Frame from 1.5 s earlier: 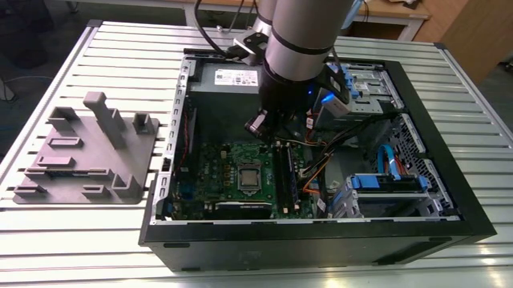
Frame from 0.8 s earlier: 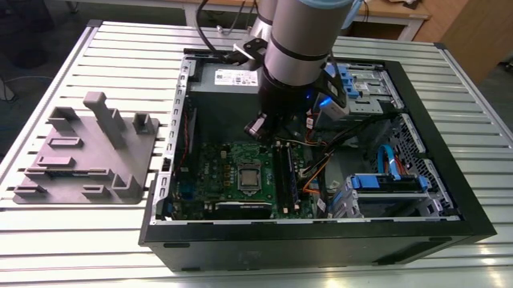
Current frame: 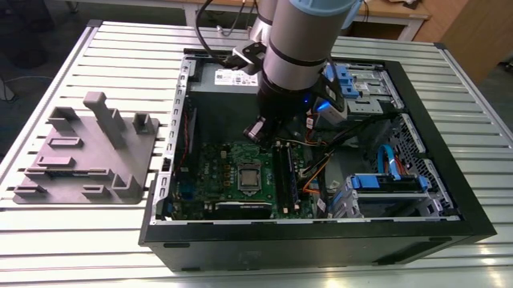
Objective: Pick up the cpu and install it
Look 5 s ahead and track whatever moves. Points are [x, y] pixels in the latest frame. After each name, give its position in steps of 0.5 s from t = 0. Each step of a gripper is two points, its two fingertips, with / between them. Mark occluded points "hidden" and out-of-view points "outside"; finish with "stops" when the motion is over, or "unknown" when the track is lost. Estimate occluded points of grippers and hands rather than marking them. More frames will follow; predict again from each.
gripper: [267, 151]/[267, 151] [267, 153]/[267, 154] [267, 155]/[267, 155] [268, 160]/[268, 160] [267, 162]/[267, 162] [267, 164]/[267, 164] [266, 165]/[266, 166] [266, 167]/[266, 167] [266, 168]/[266, 168] stops

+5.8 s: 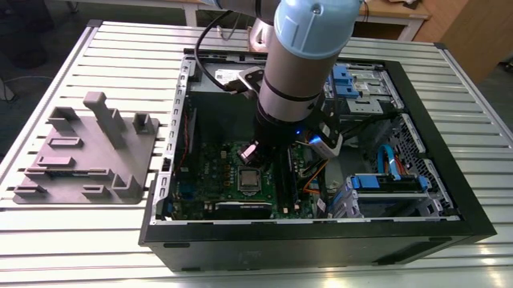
gripper: [266, 174]/[266, 174] [266, 175]/[266, 175] [266, 177]/[266, 177] [267, 179]/[267, 180] [268, 181]/[268, 181] [268, 184]/[268, 184] [268, 186]/[268, 186] [268, 188]/[268, 188] stops

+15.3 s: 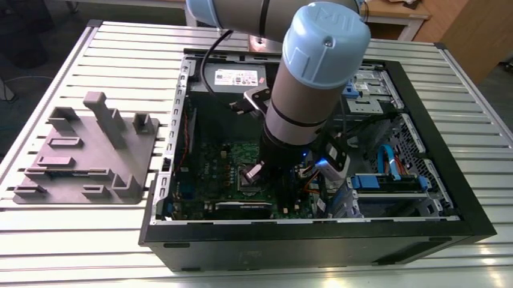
gripper: [272, 189]/[272, 189] [272, 186]/[272, 186] [273, 184]/[272, 184] [272, 184]/[272, 184] [272, 181]/[272, 181] [270, 179]/[270, 179] [270, 178]/[270, 178] [270, 175]/[270, 176] [270, 174]/[270, 174] [271, 172]/[271, 172] [272, 170]/[272, 170]

